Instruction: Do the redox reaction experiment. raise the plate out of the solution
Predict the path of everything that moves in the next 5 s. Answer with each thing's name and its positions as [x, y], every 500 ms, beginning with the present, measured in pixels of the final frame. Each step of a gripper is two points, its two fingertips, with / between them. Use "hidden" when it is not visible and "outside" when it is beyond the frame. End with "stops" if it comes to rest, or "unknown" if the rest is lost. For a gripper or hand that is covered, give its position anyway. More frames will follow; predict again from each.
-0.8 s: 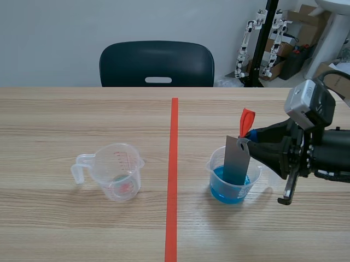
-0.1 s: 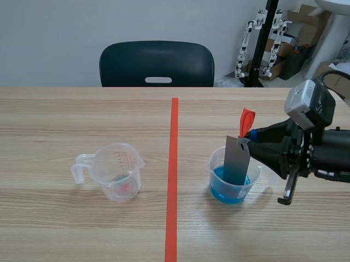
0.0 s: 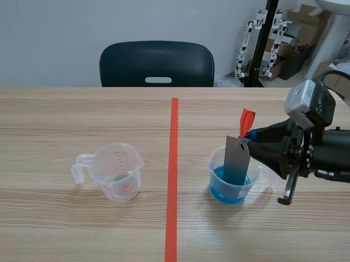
metal plate with red loop: [236, 163] [236, 163] [236, 161] [240, 142] [242, 123] [245, 105] [252, 95] [260, 86] [259, 86] [260, 86] [262, 90]
robot's left gripper: outside outside outside outside [39, 189]/[83, 226] [107, 157]/[107, 157] [153, 126]/[153, 126] [187, 133]/[187, 133] [197, 133]/[197, 133] [196, 121]/[196, 121] [205, 125]/[205, 125]
robot's right gripper: [244, 139]/[244, 138] [244, 139]/[244, 138] [245, 136]/[245, 135] [249, 118]/[249, 118] [252, 89]/[253, 89] [260, 60]/[261, 59] [268, 40]/[268, 39] [278, 36]/[279, 36] [278, 36]/[279, 36] [278, 37]/[279, 36] [278, 40]/[279, 40]

